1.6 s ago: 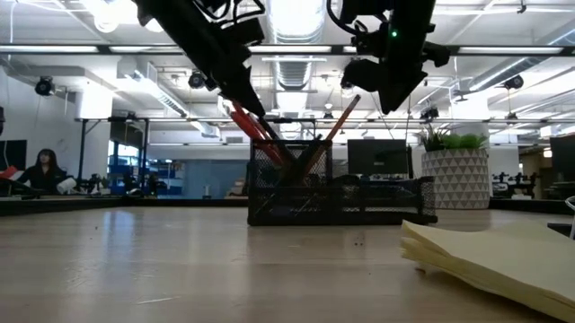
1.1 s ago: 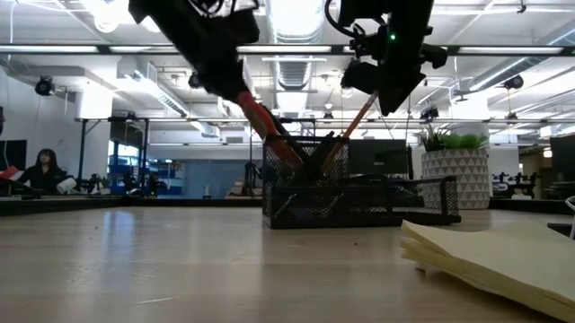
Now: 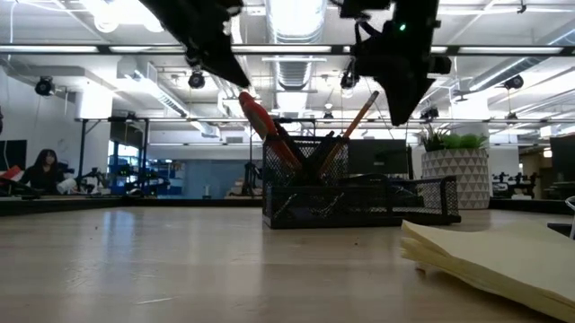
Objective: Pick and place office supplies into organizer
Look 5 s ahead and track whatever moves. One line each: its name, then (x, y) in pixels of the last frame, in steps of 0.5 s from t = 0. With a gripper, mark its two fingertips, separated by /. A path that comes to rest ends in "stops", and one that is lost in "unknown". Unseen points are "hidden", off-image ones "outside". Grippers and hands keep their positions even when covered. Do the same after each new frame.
black binder clip: (567, 228) (567, 228) (567, 228) (567, 228) (567, 228) (567, 228) (567, 228) (567, 228) (567, 228) (484, 200) (379, 165)
robot's left gripper: (250, 86)/(250, 86) (213, 83)/(217, 80) (208, 99)/(210, 93) stops
robot's right gripper: (395, 126)/(400, 125) (530, 75)/(525, 96) outside (566, 172)/outside outside outside outside outside outside (490, 192)/(490, 192) (357, 123)/(357, 123)

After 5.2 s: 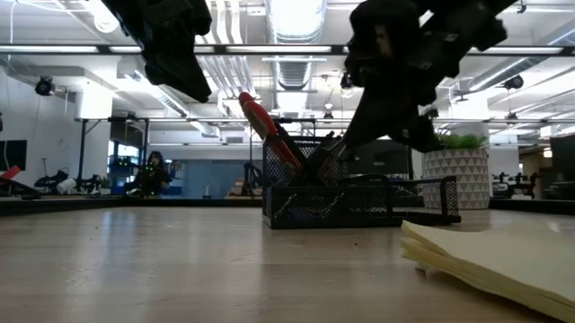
orange pencil: (338, 147) hidden hidden (325, 153) (325, 153) (325, 153) (325, 153) hidden hidden hidden hidden
black binder clip: (338, 152) (301, 180) (293, 196) (304, 205) (304, 205) (304, 205) (304, 205) (304, 205) hidden hidden hidden
yellow sticky note pad: (514, 263) (514, 263) (514, 263) (514, 263) (514, 263) (514, 263) (514, 263) (514, 263) (518, 266) (524, 270) (526, 274)
robot's left gripper: (207, 99)/(210, 93) (207, 99)/(210, 94) (207, 99)/(209, 94) (207, 99)/(210, 94) (235, 45)/(232, 30) outside outside (508, 82)/(562, 8) (441, 180)/(478, 142) (435, 257)/(475, 236) (426, 254)/(463, 237)
robot's right gripper: (348, 142)/(348, 142) (322, 166)/(322, 166) (319, 163)/(326, 169) (435, 133)/(432, 144) outside outside outside outside outside/(551, 224) (558, 230)/(512, 234) outside/(532, 250)

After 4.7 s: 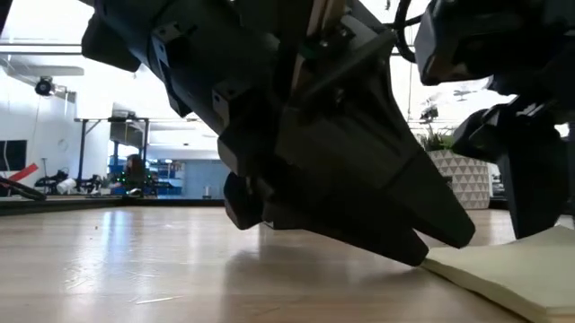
yellow sticky note pad: (526, 272) (526, 275) (526, 279) (525, 276) (522, 265) (481, 203) (438, 174) (422, 184) (415, 189) (408, 194) (404, 202)
robot's left gripper: (429, 253)/(467, 235) (427, 254)/(463, 236) (445, 161)/(483, 124) (443, 141)/(488, 87) (419, 180)/(459, 139) (329, 257)/(352, 245) (335, 249)/(360, 235) (347, 234)/(375, 217) (343, 233)/(370, 216) (339, 234)/(364, 221) (340, 230)/(366, 218)
robot's right gripper: outside/(538, 243) outside/(546, 292) outside/(534, 297) (556, 304)/(526, 297) (521, 265)/(521, 265) (453, 147)/(453, 147) (437, 86)/(437, 86) (405, 115)/(405, 115) (474, 131)/(473, 131) (454, 192)/(454, 192) (408, 188)/(408, 188)

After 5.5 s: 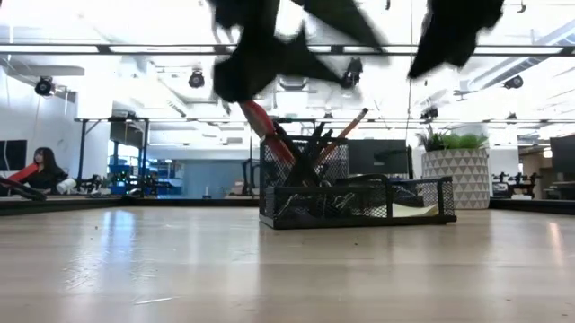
robot's left gripper: (365, 108)/(388, 81) outside outside outside outside (116, 32)/(101, 13) (118, 47)/(105, 28) (123, 52)/(111, 33) (124, 60)/(113, 42) (126, 67)/(115, 50) (126, 71)/(115, 54)
robot's right gripper: (408, 87)/(408, 87) outside outside outside outside outside outside outside outside outside (485, 5)/(485, 6)

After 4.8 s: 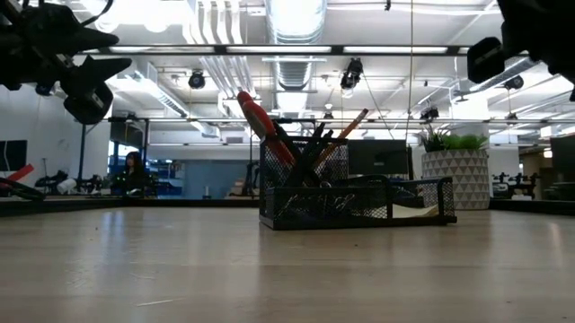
robot's left gripper: (126, 71)/(115, 54) (137, 72)/(130, 58) (142, 29)/(134, 17) (177, 58)/(174, 50) (163, 55)/(160, 46) (155, 67)/(150, 57) (139, 92)/(130, 82) (141, 77)/(132, 66) stops
robot's right gripper: outside (465, 25)/(465, 25) (454, 46)/(454, 46) (449, 56)/(449, 56) (451, 66)/(451, 66) (447, 73)/(447, 73) (443, 90)/(443, 90) (446, 82)/(446, 82) (519, 18)/(518, 18) (513, 9)/(513, 9) (477, 43)/(477, 43)

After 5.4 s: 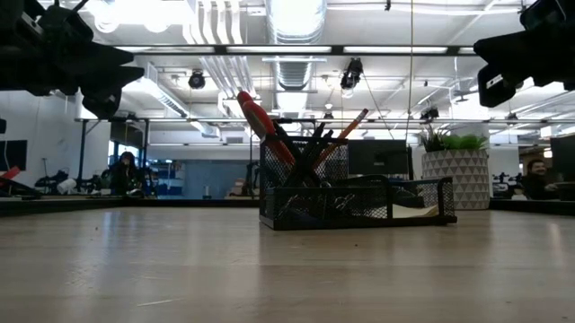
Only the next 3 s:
robot's left gripper: (142, 80)/(133, 69) (146, 85)/(139, 80) stops

